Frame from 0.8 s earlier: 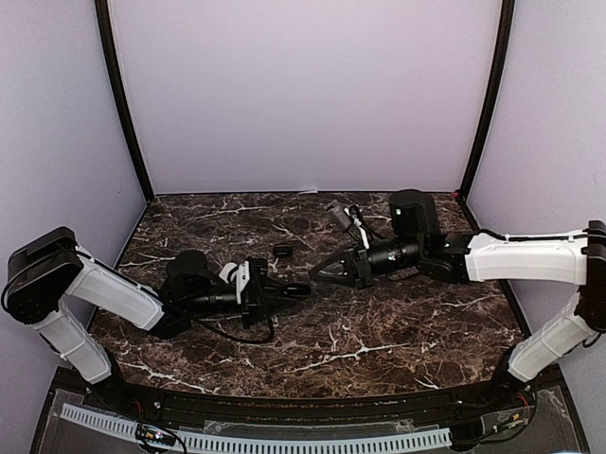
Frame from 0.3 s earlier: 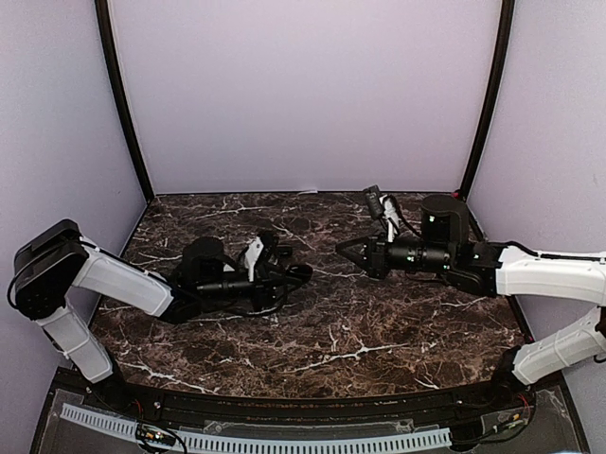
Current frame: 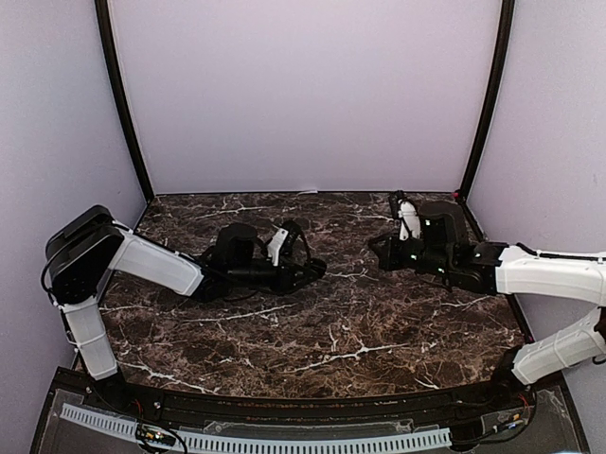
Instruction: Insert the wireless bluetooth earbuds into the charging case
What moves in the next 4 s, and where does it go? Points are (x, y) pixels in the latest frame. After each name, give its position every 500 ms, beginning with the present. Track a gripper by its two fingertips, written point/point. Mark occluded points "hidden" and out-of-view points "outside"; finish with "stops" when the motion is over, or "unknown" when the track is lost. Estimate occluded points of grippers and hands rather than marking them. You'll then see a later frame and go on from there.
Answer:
robot's left gripper: (310, 274)/(315, 277) (309, 285)/(314, 285) (300, 281)/(321, 279) (263, 262)/(292, 264) (195, 238)/(229, 249) (131, 230)/(168, 229) (136, 242)/(171, 243) stops
robot's right gripper: (371, 242)/(371, 242) (389, 252)/(390, 252) (392, 249)/(393, 249) (391, 237)/(400, 236) (393, 224)/(429, 214) (426, 227)/(459, 221) (441, 232)/(473, 227) (453, 242)/(482, 239) (446, 237)/(479, 233)

